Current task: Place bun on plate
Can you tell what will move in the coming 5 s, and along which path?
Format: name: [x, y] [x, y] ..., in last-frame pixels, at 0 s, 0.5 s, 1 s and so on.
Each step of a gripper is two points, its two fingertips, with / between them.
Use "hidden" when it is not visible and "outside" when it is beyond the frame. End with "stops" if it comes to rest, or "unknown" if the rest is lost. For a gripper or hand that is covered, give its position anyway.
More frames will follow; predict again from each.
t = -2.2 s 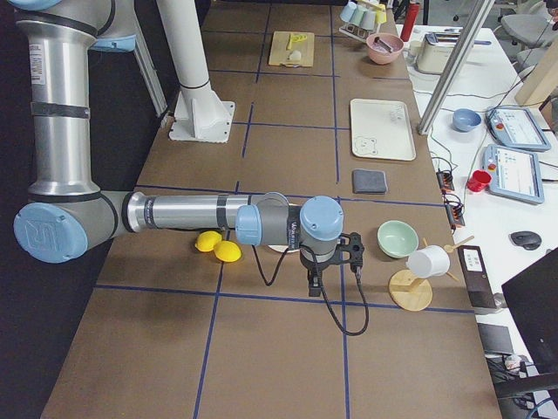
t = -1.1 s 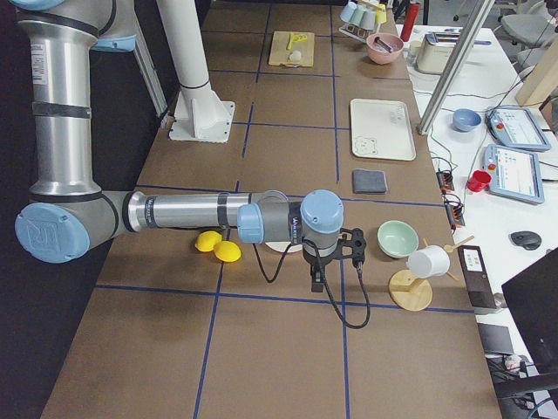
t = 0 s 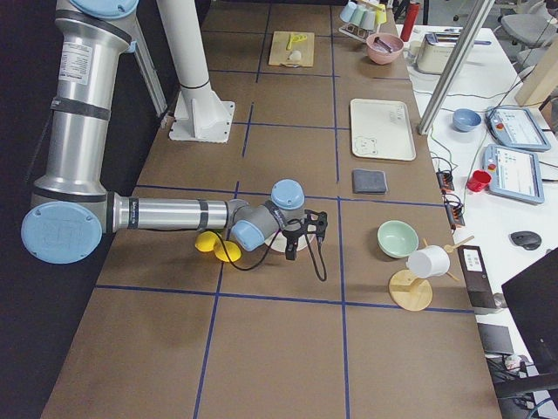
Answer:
round cream plate: [289, 230] [289, 230] [289, 230] [289, 230] [288, 225] [287, 221] [292, 204] [309, 168] [303, 147] [298, 126] [294, 122]
robot's right gripper: [297, 232]/[293, 256] [291, 236]/[287, 259] [289, 237]/[286, 261] [286, 241]/[282, 263] [284, 246]/[282, 260] [285, 248]/[285, 250] [286, 224]/[286, 226] [302, 181]/[302, 182] [300, 152]/[300, 153] [291, 135]/[291, 135] [287, 135]/[287, 136]

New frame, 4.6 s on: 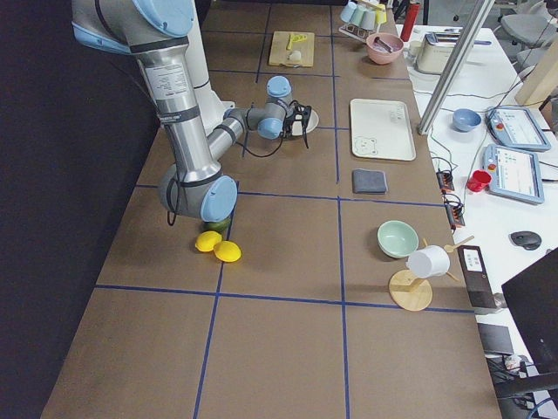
robot's left gripper: outside outside outside outside/[314, 3] [306, 13]/[306, 20] [297, 38]/[297, 46] [295, 49]/[295, 57] [294, 51]/[294, 59] stops
robot's right gripper: [289, 134]/[289, 135] [287, 135]/[286, 137] [289, 128]/[286, 140] [297, 123]/[291, 139] [306, 127]/[304, 143] [317, 141]/[318, 159] [321, 162]/[325, 183] [320, 173]/[324, 195] stops

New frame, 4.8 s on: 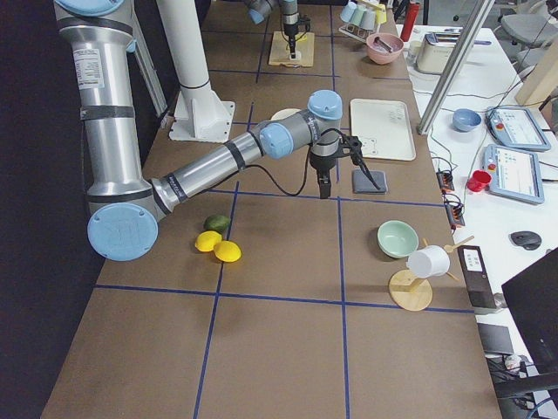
white bun: [295, 56] [297, 53] [300, 56] [302, 72] [300, 89] [296, 108] [292, 119] stops
robot's left gripper: [294, 55]/[294, 58] [295, 54]/[294, 56] [301, 53]/[301, 56] [300, 74]/[301, 77] [295, 100]/[296, 103] [292, 116]/[293, 119] [291, 119]/[291, 123] [289, 119]/[290, 125] [290, 114]/[291, 124] [301, 93]/[302, 105] [315, 58]/[315, 69]
robot's right gripper: [320, 175]/[324, 198] [320, 176]/[323, 199] [319, 184]/[321, 207] [313, 209]/[318, 235] [308, 238]/[312, 266] [306, 250]/[310, 280] [306, 251]/[309, 280] [306, 251]/[309, 281] [306, 251]/[310, 280] [307, 254]/[312, 283] [308, 259]/[314, 290]

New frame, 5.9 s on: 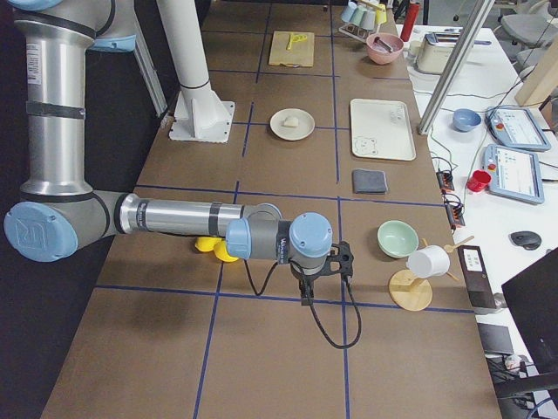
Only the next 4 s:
robot's left gripper: [328, 2]/[325, 12] outside outside stops

